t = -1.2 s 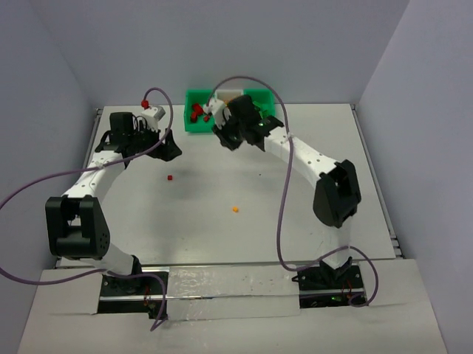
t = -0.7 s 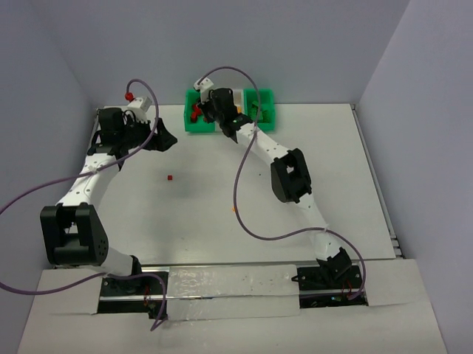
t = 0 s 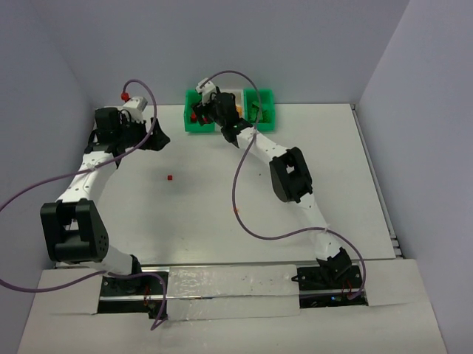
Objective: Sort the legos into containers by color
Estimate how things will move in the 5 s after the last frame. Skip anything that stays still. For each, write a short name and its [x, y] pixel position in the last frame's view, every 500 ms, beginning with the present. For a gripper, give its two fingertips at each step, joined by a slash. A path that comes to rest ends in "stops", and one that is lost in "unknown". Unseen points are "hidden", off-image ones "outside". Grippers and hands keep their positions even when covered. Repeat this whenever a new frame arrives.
small red lego brick: [170, 178] [170, 178] hidden [170, 178] [171, 178] hidden hidden [199, 122] stops
robot's left gripper: [151, 136]/[169, 139] [159, 172]/[176, 175] [160, 182]/[175, 182] [164, 178]/[173, 177] [171, 178]/[172, 178] [186, 98]/[187, 98] [191, 103]/[204, 103] [178, 85]/[196, 86] [148, 120]/[167, 119] [146, 127]/[165, 125] [149, 129]/[169, 128]
robot's right gripper: [196, 111]/[210, 101] [231, 107]/[253, 94] [250, 134]/[271, 124] [250, 137]/[270, 127] [250, 141]/[270, 131] [253, 170]/[271, 160] [256, 183]/[273, 172] [241, 205]/[253, 189] [233, 213]/[241, 203] [233, 211]/[237, 205] [226, 152]/[227, 151]

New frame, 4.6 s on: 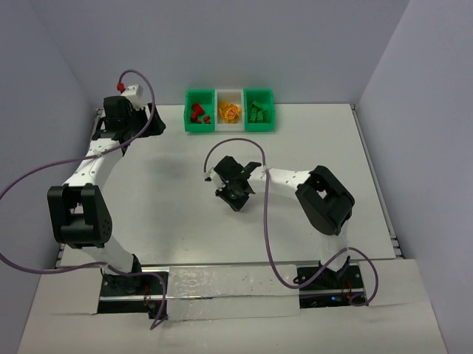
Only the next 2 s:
robot's right gripper: [235, 210]/[236, 207] [229, 123]/[230, 122] [229, 99]/[230, 99] [219, 97]/[235, 91] [226, 93]/[247, 84]

